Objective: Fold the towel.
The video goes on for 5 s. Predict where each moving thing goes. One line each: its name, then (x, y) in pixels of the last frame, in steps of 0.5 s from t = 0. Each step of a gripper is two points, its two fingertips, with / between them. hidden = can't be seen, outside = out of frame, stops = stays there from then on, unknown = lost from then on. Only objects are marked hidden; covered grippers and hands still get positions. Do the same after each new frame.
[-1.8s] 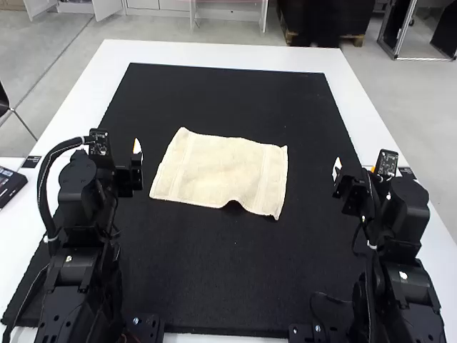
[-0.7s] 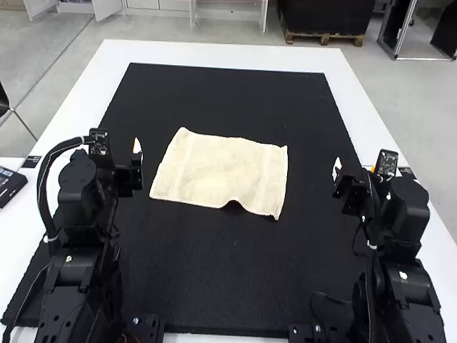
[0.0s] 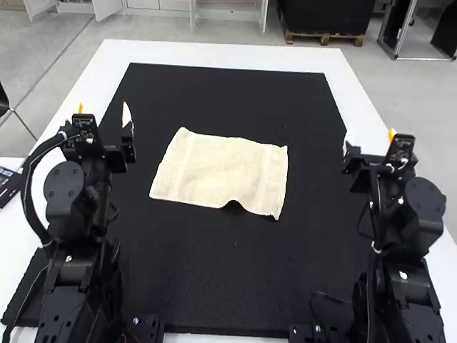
robot's left gripper: (83, 109)/(124, 107) (72, 21)/(118, 22) (115, 68)/(148, 69) (132, 108)/(161, 110) (141, 127)/(167, 126) (148, 125)/(172, 123) (154, 129)/(177, 129) (160, 135)/(183, 136) (161, 135)/(182, 136) (162, 140)/(181, 142) (172, 139)/(172, 139)
robot's right gripper: (352, 129)/(392, 130) (372, 47)/(415, 49) (349, 96)/(380, 103) (331, 110)/(360, 112) (303, 129)/(328, 130) (284, 140)/(306, 139) (279, 154)/(300, 154) (276, 150)/(296, 150) (271, 152)/(291, 151) (272, 153)/(289, 152) (280, 154)/(280, 154)

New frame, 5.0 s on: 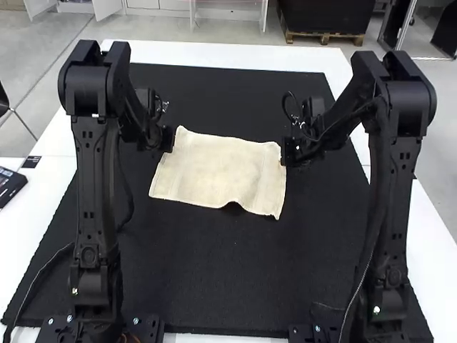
cream towel: (221, 172) (219, 170) (219, 172) (219, 174) (219, 177) (218, 183) (218, 189) stops
robot's left gripper: (172, 139)/(172, 139) (170, 128)/(170, 128) (164, 127)/(164, 127) (156, 134)/(156, 134) (153, 149)/(153, 149) (153, 156)/(153, 156) (148, 176)/(153, 177) (115, 173)/(143, 173) (111, 173)/(139, 170) (108, 159)/(136, 156) (108, 160)/(137, 156)
robot's right gripper: (280, 154)/(280, 154) (282, 148)/(282, 148) (283, 137)/(283, 137) (283, 145)/(283, 145) (285, 163)/(285, 163) (284, 177)/(284, 177) (281, 186)/(287, 186) (276, 183)/(296, 183) (273, 192)/(293, 192) (274, 191)/(290, 190) (276, 192)/(276, 192)

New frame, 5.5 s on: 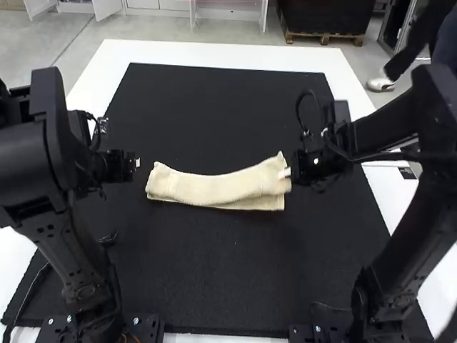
cream towel: (221, 186) (212, 185) (204, 184) (196, 183) (188, 182) (183, 182) stops
robot's left gripper: (109, 163)/(137, 159) (105, 162)/(135, 157) (103, 167)/(133, 160) (102, 168)/(133, 162) (102, 168)/(133, 162) (102, 168)/(133, 162) (102, 167)/(133, 161) (102, 166)/(132, 160) (102, 164)/(132, 158) (101, 161)/(132, 155) (100, 159)/(131, 154)
robot's right gripper: (281, 171)/(281, 171) (264, 156)/(264, 156) (229, 153)/(229, 153) (206, 161)/(206, 161) (183, 161)/(183, 161) (170, 164)/(170, 164) (163, 157)/(165, 156) (164, 160)/(168, 158) (173, 170)/(173, 170) (171, 174)/(171, 174) (172, 169)/(172, 169)

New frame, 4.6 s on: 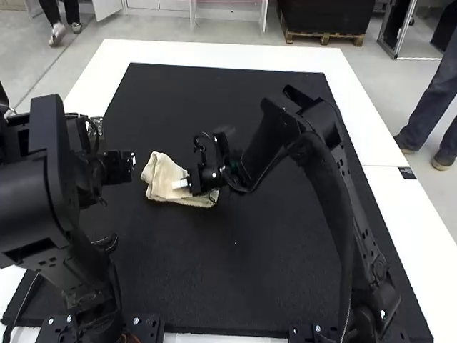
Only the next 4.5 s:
robot's left gripper: (101, 160)/(131, 155) (101, 159)/(131, 154) (95, 138)/(127, 133) (106, 108)/(139, 107) (110, 93)/(145, 93) (111, 67)/(149, 69) (98, 49)/(141, 56) (79, 33)/(128, 41) (85, 58)/(134, 71) (108, 110)/(147, 118)
robot's right gripper: (173, 182)/(173, 182) (171, 157)/(171, 157) (173, 103)/(173, 103) (202, 33)/(202, 33) outside outside outside (420, 17)/outside (366, 89)/(412, 92) (343, 141)/(380, 144)

